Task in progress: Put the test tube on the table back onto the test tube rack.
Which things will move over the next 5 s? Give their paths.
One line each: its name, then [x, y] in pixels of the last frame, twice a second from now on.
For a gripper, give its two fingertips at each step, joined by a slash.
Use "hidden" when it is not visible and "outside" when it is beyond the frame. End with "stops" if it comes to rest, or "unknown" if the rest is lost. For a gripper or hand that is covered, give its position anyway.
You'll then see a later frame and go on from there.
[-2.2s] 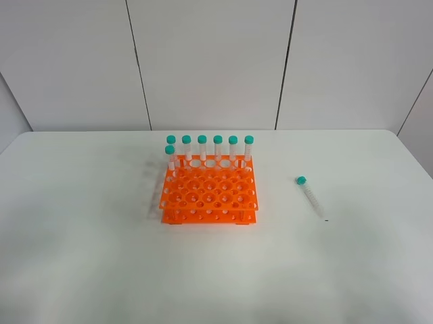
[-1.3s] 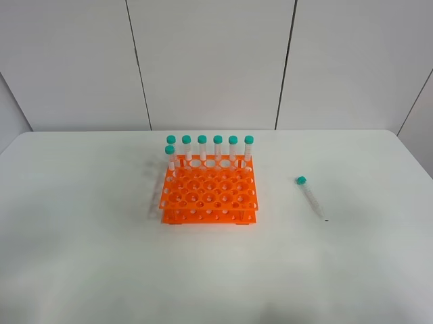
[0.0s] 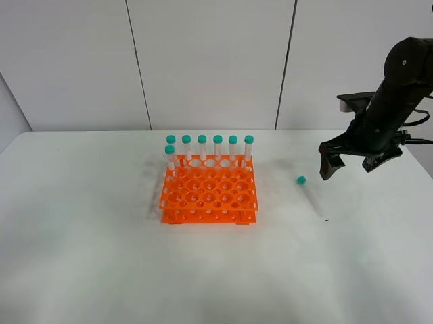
clear test tube with green cap: [311, 196] [311, 196] [311, 196] [311, 196] [311, 196] [311, 196] [311, 196] [311, 196] [311, 196] [315, 197] [330, 175]
right gripper: [325, 180]/[367, 171] [319, 189]/[361, 181] [313, 195]/[354, 188] [308, 196]/[348, 191] [306, 200]/[345, 195] [303, 205]/[342, 199] [301, 206]/[340, 200] [299, 205]/[337, 199] [297, 205]/[334, 200] [307, 208]/[330, 205] [328, 186]/[338, 183]

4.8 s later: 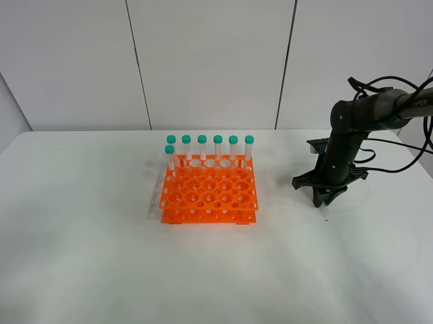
clear test tube with green cap: [319, 197] [346, 141] [316, 150] [297, 156] [277, 162] [258, 168] [246, 172] [235, 175] [229, 177] [227, 179] [225, 181]
left gripper: outside outside outside outside outside [97, 120]/[72, 136] [148, 123]/[123, 140] [200, 127]/[175, 144] [224, 128]/[199, 146] [225, 131]/[201, 147] [226, 135]/[202, 150]
right gripper: [317, 207]/[326, 205] [345, 153]/[355, 151] [322, 172]/[317, 163] [302, 179]/[297, 169] [282, 186]/[277, 175] [262, 193]/[257, 181] [250, 198]/[245, 185] [238, 201]/[233, 189] [232, 204]/[227, 192] [230, 206]/[225, 193] [228, 207]/[223, 195]

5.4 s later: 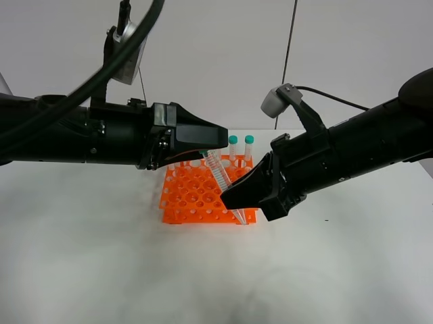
left gripper: [227, 138]/[203, 153] [220, 141]/[212, 146] [220, 141]/[211, 147] [221, 142]/[212, 148] [221, 142]/[212, 148] [221, 142]/[212, 148] [220, 144]/[212, 149] stops
right gripper: [226, 209]/[221, 196] [224, 208]/[219, 195] [222, 206]/[217, 193] [227, 196]/[226, 182] [294, 183]/[318, 173] [361, 170]/[410, 165] [366, 180]/[416, 174] [368, 191]/[419, 185] [401, 264]/[430, 262] outside outside

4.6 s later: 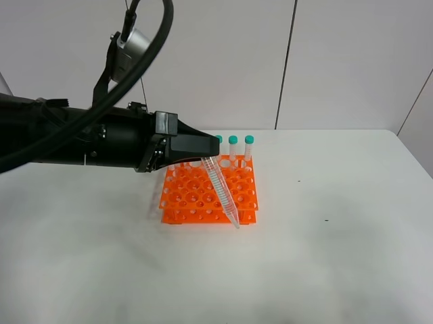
clear test tube with green cap: [219, 186] [218, 184] [212, 174] [190, 164] [198, 148] [198, 137] [188, 139] [185, 144] [187, 152] [187, 156] [187, 160]
left gripper: [219, 146]/[211, 151] [218, 144]/[211, 149] [212, 136]/[205, 140] [197, 136]/[190, 132] [210, 126]/[199, 119] [208, 113]/[199, 110] [196, 116]/[189, 112] [192, 119]/[186, 113] [195, 126]/[187, 122] [196, 130]/[188, 126] [195, 137]/[188, 132]

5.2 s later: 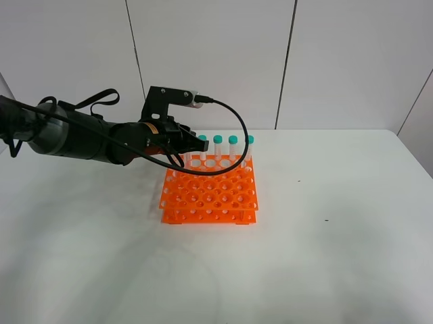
clear test tube with green cap: [187, 163] [186, 168] [187, 168] [188, 166] [189, 165] [188, 165] [188, 165] [188, 166] [189, 170] stops
left gripper: [195, 140]/[187, 135] [193, 146]/[185, 142] [194, 146]/[186, 141] [195, 143]/[188, 138] [195, 142]/[188, 138] [194, 144]/[187, 140] [193, 144]/[186, 140] [193, 146]/[186, 141] [194, 150]/[187, 145] [196, 152]/[188, 146] [199, 149]/[189, 140]

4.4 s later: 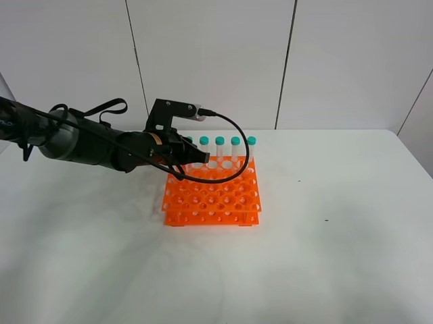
left gripper: [195, 153]/[187, 148] [198, 149]/[189, 142] [201, 146]/[190, 136] [204, 143]/[191, 131] [152, 151]/[158, 142] [98, 158]/[123, 155] [48, 175]/[84, 175] [15, 236]/[28, 235] outside outside outside

